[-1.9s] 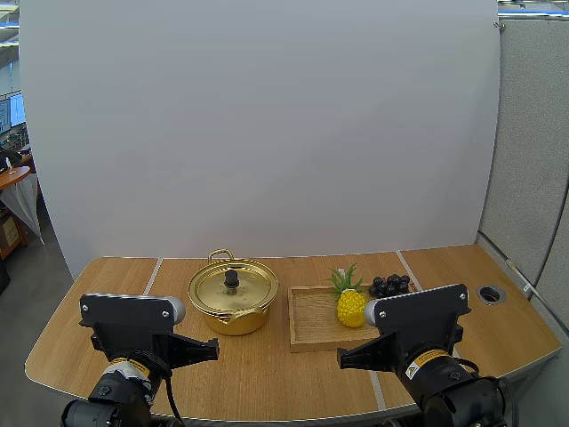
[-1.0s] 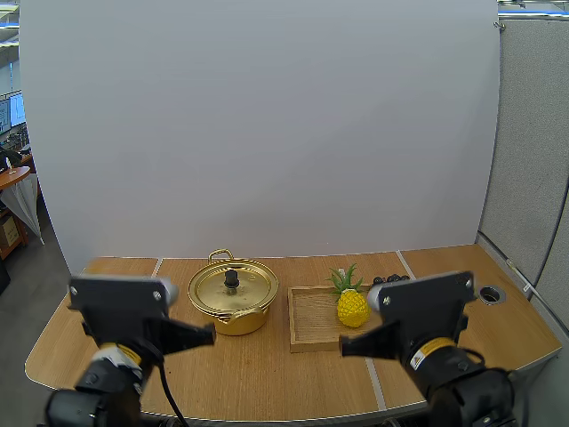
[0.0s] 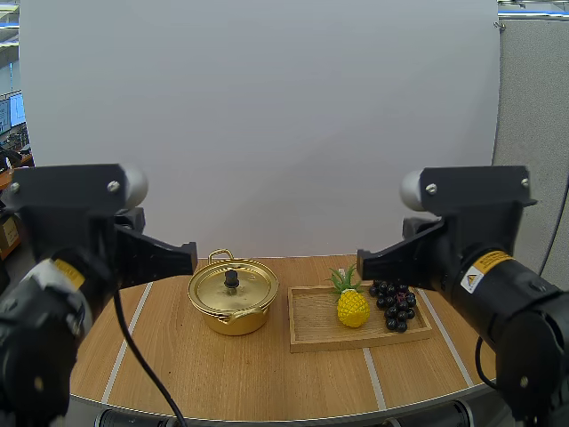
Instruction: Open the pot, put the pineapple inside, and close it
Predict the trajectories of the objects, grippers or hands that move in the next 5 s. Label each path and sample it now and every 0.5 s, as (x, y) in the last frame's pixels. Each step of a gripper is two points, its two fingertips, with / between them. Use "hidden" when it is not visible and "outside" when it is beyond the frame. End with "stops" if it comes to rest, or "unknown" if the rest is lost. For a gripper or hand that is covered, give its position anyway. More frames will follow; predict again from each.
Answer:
gold pot lid with black knob: (233, 286) (233, 286) (233, 286) (233, 286) (233, 286) (233, 286) (233, 286) (233, 286) (235, 286) (235, 240) (194, 93)
left gripper: (126, 227)/(133, 227) (151, 244)/(157, 245) (159, 253)/(181, 258) (162, 248)/(207, 268) (198, 240)/(232, 258) (217, 246)/(246, 262) (222, 255)/(250, 269) (221, 265)/(249, 278) (228, 275)/(239, 280) (226, 226)/(238, 231) (180, 81)/(196, 88)
right gripper: (410, 230)/(417, 230) (389, 250)/(395, 249) (366, 259)/(389, 260) (347, 253)/(397, 257) (348, 258)/(399, 262) (355, 278)/(405, 276) (358, 287)/(408, 283) stops

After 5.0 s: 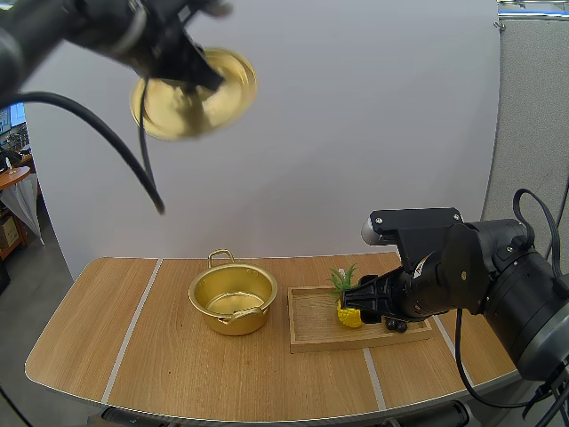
yellow toy pineapple: (350, 300) (350, 300) (350, 300) (350, 300) (350, 300) (350, 300) (350, 300) (351, 300) (353, 271) (285, 234) (247, 252)
right gripper: (358, 287)/(408, 283) (357, 279)/(407, 277) (353, 272)/(401, 272) (341, 268)/(380, 267) (335, 267)/(370, 265) (333, 288)/(369, 286) (333, 300)/(369, 298) (340, 310)/(368, 307) (340, 278)/(372, 275) (275, 245)/(307, 236) (239, 264)/(268, 255)

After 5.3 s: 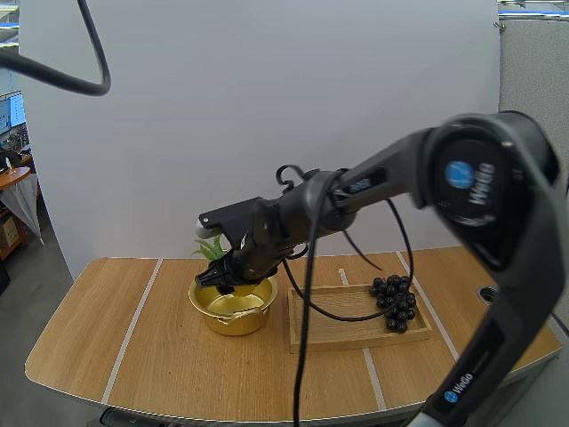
yellow toy pineapple: (223, 263) (225, 277) (229, 286) (232, 291) (236, 298) stops
right gripper: (217, 276)/(245, 267) (218, 290)/(246, 281) (222, 298)/(249, 289) (219, 295)/(250, 286) (226, 269)/(265, 257) (247, 216)/(297, 200) (279, 184)/(340, 161) (331, 249)/(395, 213) (353, 295)/(412, 267) (372, 290)/(426, 273) (372, 291)/(426, 274)

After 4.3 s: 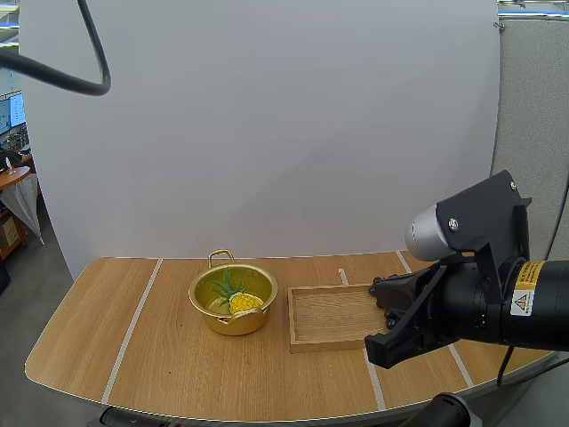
gold pot lid with black knob: hidden hidden hidden (168, 51) (194, 181) (216, 231) (226, 270) (230, 285) stops
left gripper: outside outside outside (152, 32)/(171, 38) (182, 167)/(197, 173) (207, 218)/(221, 225) (220, 259)/(232, 265) (223, 275)/(235, 281) (227, 274)/(239, 280) (227, 274)/(240, 280) (222, 244)/(246, 257)

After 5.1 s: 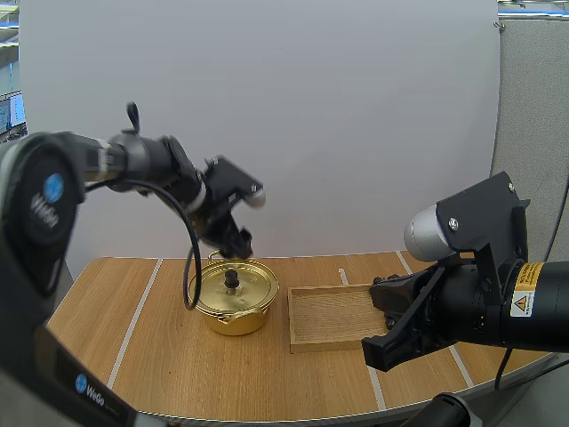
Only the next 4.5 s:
left gripper: (221, 237)/(248, 252) (190, 159)/(237, 178) (159, 82)/(227, 105) (103, 119)/(199, 132) (53, 206)/(163, 205) (99, 212)/(146, 209) (142, 286)/(153, 288) (158, 319)/(163, 320) (160, 325)/(165, 325) (160, 325)/(165, 325)
right gripper: (371, 293)/(425, 276) (371, 293)/(425, 276) (371, 293)/(425, 276) (373, 281)/(433, 262) (381, 247)/(443, 231) (404, 193)/(437, 201) (395, 294)/(405, 294) (391, 321)/(397, 321) stops

